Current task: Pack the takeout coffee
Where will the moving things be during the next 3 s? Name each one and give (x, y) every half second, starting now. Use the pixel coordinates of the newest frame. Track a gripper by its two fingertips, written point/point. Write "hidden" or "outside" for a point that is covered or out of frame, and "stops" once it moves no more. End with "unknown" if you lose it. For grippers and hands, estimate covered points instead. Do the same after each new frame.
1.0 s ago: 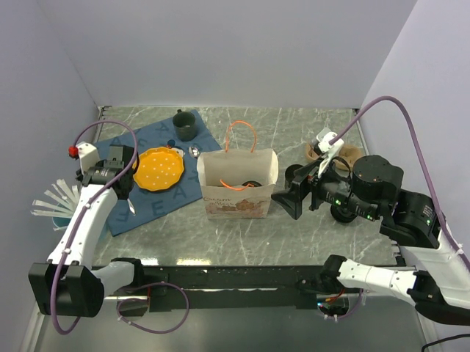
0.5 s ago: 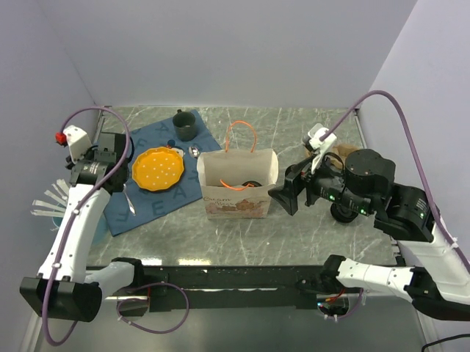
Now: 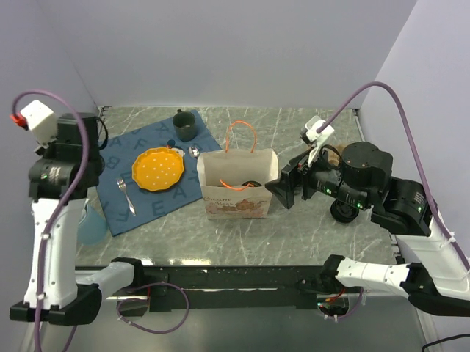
white wrapped straw: hidden (137, 120) (191, 136) hidden hidden hidden hidden
robot's left gripper: (67, 154)/(67, 154) (116, 111)/(116, 111) (166, 122)/(166, 122) (182, 142)/(189, 140) (170, 132)/(188, 131) (163, 155)/(181, 158) (166, 159)/(182, 163)
robot's right gripper: (266, 182)/(289, 161) (270, 174)/(295, 154) (270, 175)/(295, 155) (271, 176)/(296, 156) (265, 176)/(291, 160) (260, 172)/(286, 169) (271, 172)/(296, 172)

